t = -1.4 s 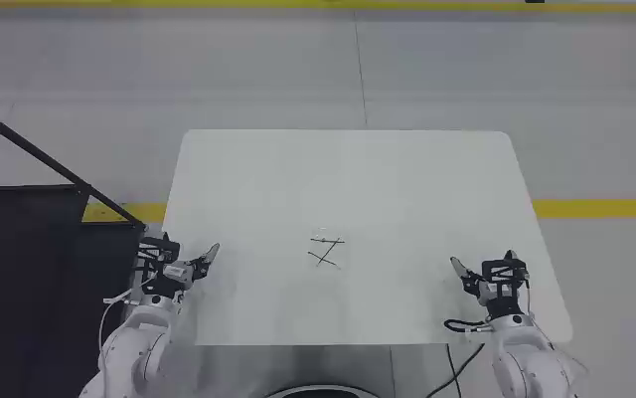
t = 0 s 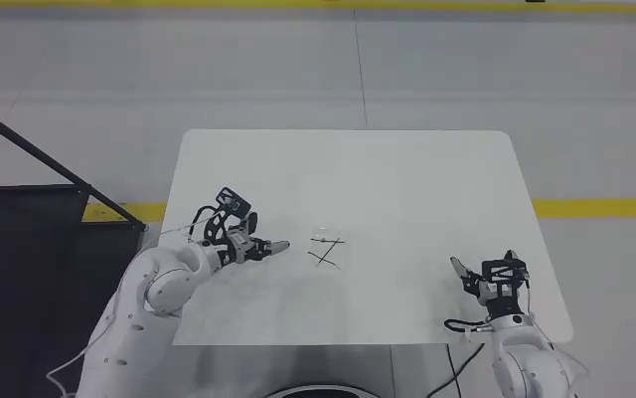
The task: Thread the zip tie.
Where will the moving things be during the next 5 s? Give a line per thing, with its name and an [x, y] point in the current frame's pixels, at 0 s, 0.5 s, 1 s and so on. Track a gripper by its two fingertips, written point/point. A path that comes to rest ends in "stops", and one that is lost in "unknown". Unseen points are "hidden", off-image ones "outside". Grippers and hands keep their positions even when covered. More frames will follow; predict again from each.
black zip tie: [327, 241] [327, 241] [327, 241] [327, 241] [327, 241] [327, 241] [327, 241] [329, 240] [327, 238] [320, 234] [313, 237]
robot's left gripper: [252, 217]/[290, 246] [266, 224]/[300, 248] [286, 235]/[316, 244] [288, 234]/[316, 237] [301, 233]/[315, 231] [306, 236]/[317, 234] [309, 236]/[317, 235] [312, 236]/[315, 236] [312, 235]/[313, 235] [304, 230]/[305, 230] [293, 234]/[294, 234]
robot's right gripper: [448, 260]/[510, 253] [448, 260]/[510, 253] [448, 260]/[510, 253] [448, 260]/[510, 253] [448, 260]/[510, 253] [448, 260]/[510, 253] [448, 260]/[510, 253] [448, 260]/[510, 253] [448, 260]/[510, 253] [447, 260]/[510, 253] [417, 284]/[461, 256]

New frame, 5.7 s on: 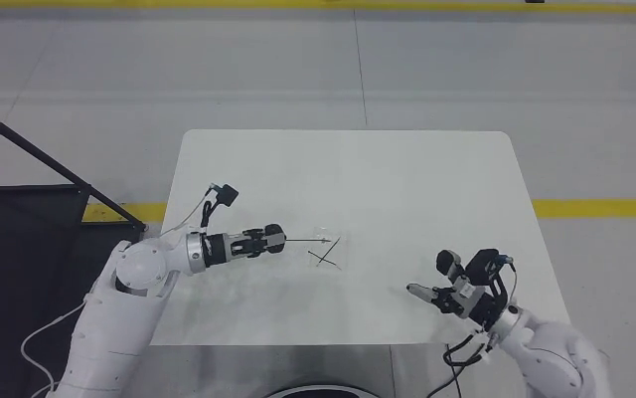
black zip tie: [306, 240] [321, 250] [325, 251] [329, 253] [333, 255] [335, 257] [336, 258] [340, 254] [354, 239] [355, 233] [352, 226]
robot's left gripper: [287, 236]/[287, 236] [303, 246]/[303, 246] [305, 245]/[306, 245] [315, 247]/[315, 247] [317, 250]/[317, 250] [319, 252]/[319, 252] [320, 252]/[320, 252] [317, 243]/[321, 246] [304, 228]/[304, 239] [304, 226]/[311, 236] [311, 218]/[325, 231]
robot's right gripper: [406, 291]/[440, 255] [374, 310]/[370, 267] [380, 290]/[362, 262] [361, 272]/[358, 256] [343, 263]/[344, 257] [344, 259]/[344, 256] [344, 258]/[344, 258] [348, 254]/[348, 254] [364, 238]/[364, 238] [362, 235]/[362, 235] [358, 229]/[358, 229]

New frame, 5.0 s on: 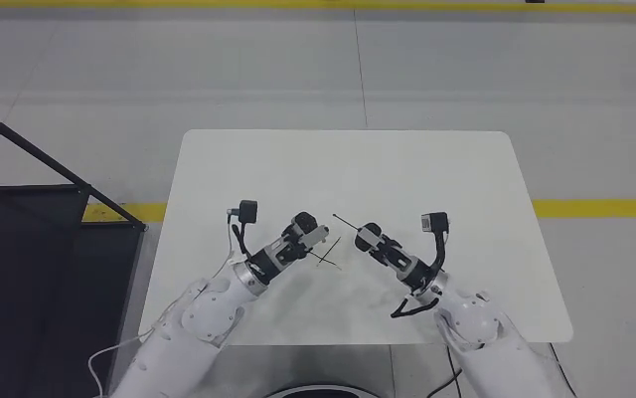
black zip tie: [352, 226] [350, 224] [344, 226] [341, 227] [342, 226] [334, 222] [318, 217] [303, 213] [269, 217] [258, 209] [240, 200]
robot's left gripper: [311, 218]/[325, 231] [327, 218]/[336, 224] [334, 218]/[341, 223] [339, 219]/[343, 222] [339, 219]/[344, 222] [341, 220]/[344, 222] [341, 220]/[342, 220] [308, 205]/[308, 205] [263, 211]/[263, 211] [253, 203]/[253, 203] [236, 194]/[236, 194]
robot's right gripper: [358, 229]/[358, 229] [356, 228]/[356, 228] [351, 231]/[351, 231] [348, 232]/[348, 232] [351, 229]/[351, 229] [351, 229]/[351, 229] [351, 229]/[351, 229] [351, 241]/[356, 234] [331, 261]/[357, 240] [306, 267]/[352, 237] [275, 280]/[328, 239]

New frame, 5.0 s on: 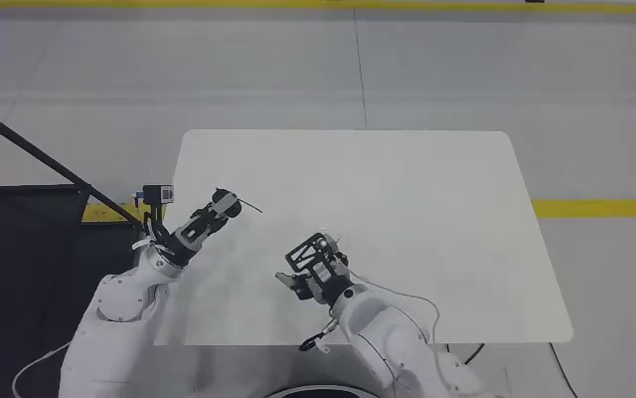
black zip tie: [240, 200] [237, 199] [229, 195] [213, 188] [200, 185] [200, 185] [200, 185] [212, 189] [225, 193] [262, 208] [273, 217]
robot's left gripper: [236, 194]/[236, 194] [238, 193]/[238, 193] [232, 193]/[232, 193] [209, 183]/[209, 183] [195, 181]/[195, 181] [195, 181]/[195, 181] [195, 181]/[195, 181] [195, 181]/[195, 181] [220, 188]/[220, 187] [261, 202]/[261, 202] [272, 210]/[272, 210]
robot's right gripper: [275, 280]/[328, 239] [279, 280]/[332, 240] [285, 271]/[325, 238] [288, 265]/[320, 239] [297, 259]/[320, 242] [299, 255]/[318, 240] [305, 251]/[312, 245] [309, 244]/[310, 243] [316, 227]/[316, 226] [327, 237]/[328, 237] [328, 239]/[328, 238]

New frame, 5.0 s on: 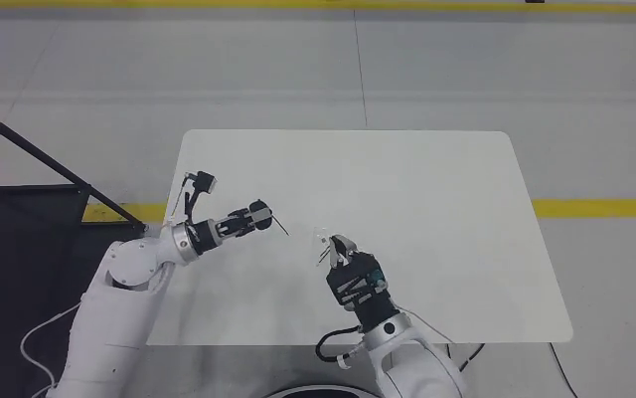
black zip tie: [273, 217] [300, 248] [312, 264] [317, 272] stops
black zip tie: [328, 249] [328, 250] [330, 261] [313, 265] stops
robot's left gripper: [272, 210]/[272, 210] [307, 247]/[307, 247] [314, 256]/[314, 256] [326, 264]/[326, 265] [318, 262]/[318, 262] stops
robot's right gripper: [328, 239]/[328, 238] [332, 249]/[333, 248] [330, 262]/[330, 262] [308, 267]/[309, 267] [313, 263]/[314, 263] [309, 259]/[309, 259] [308, 258]/[309, 258] stops

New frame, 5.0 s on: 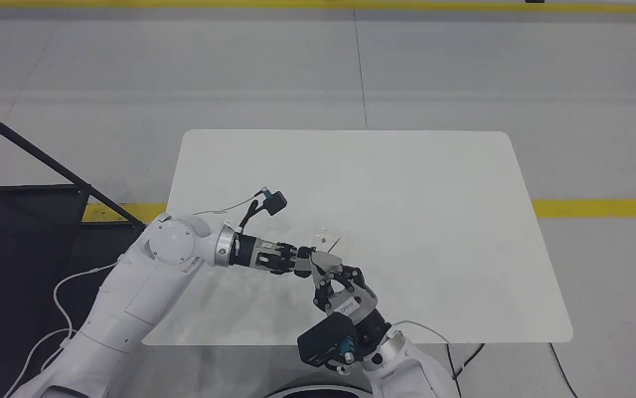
black zip tie: [314, 275] [314, 275] [315, 275] [317, 275] [317, 278] [316, 284] [314, 292] [312, 296] stops
black zip tie: [312, 262] [306, 264] [301, 267] [301, 269] [303, 271] [308, 272] [316, 276] stops
robot's left gripper: [318, 265]/[318, 265] [318, 265]/[318, 265] [320, 265]/[320, 265] [319, 267]/[319, 267] [319, 270]/[319, 270] [319, 277]/[319, 277] [317, 284]/[318, 284] [316, 288]/[316, 288] stops
robot's right gripper: [309, 254]/[309, 253] [303, 257]/[304, 256] [294, 268]/[295, 268] [296, 274]/[297, 273] [293, 281]/[293, 281] [303, 273]/[304, 273] [316, 271]/[316, 270] [320, 268]/[320, 267] [322, 263]/[323, 263] stops

